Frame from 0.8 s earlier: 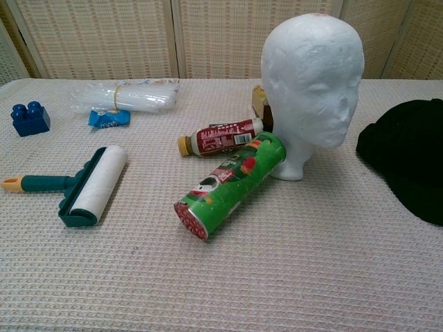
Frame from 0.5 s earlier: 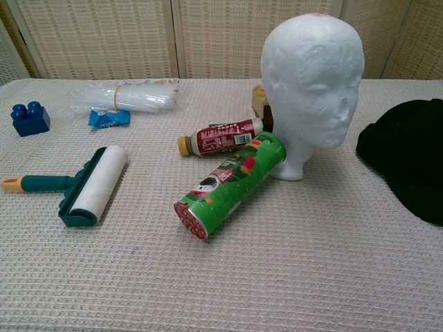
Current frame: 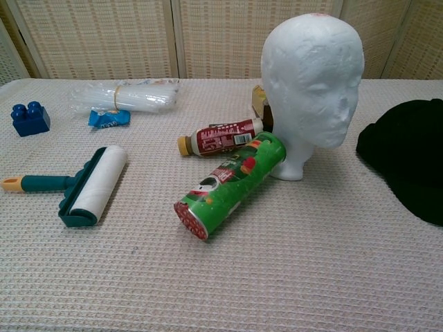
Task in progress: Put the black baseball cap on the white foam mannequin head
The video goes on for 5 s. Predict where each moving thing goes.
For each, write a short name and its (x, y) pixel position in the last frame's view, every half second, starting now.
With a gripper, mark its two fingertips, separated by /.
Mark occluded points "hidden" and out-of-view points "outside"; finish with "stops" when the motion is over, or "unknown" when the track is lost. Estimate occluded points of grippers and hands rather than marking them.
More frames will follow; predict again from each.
black baseball cap: (422, 155) (422, 155) (422, 156) (420, 154) (417, 148) (418, 129) (430, 109) (420, 48) (375, 12) (312, 1) (298, 2)

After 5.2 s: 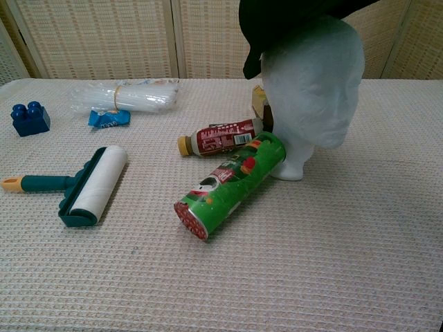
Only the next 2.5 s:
black baseball cap: (307, 3) (321, 42) (324, 57) stops
black robot gripper: outside (426, 7)/(428, 16) (415, 10)/(415, 69) (442, 0)/(430, 95) outside outside

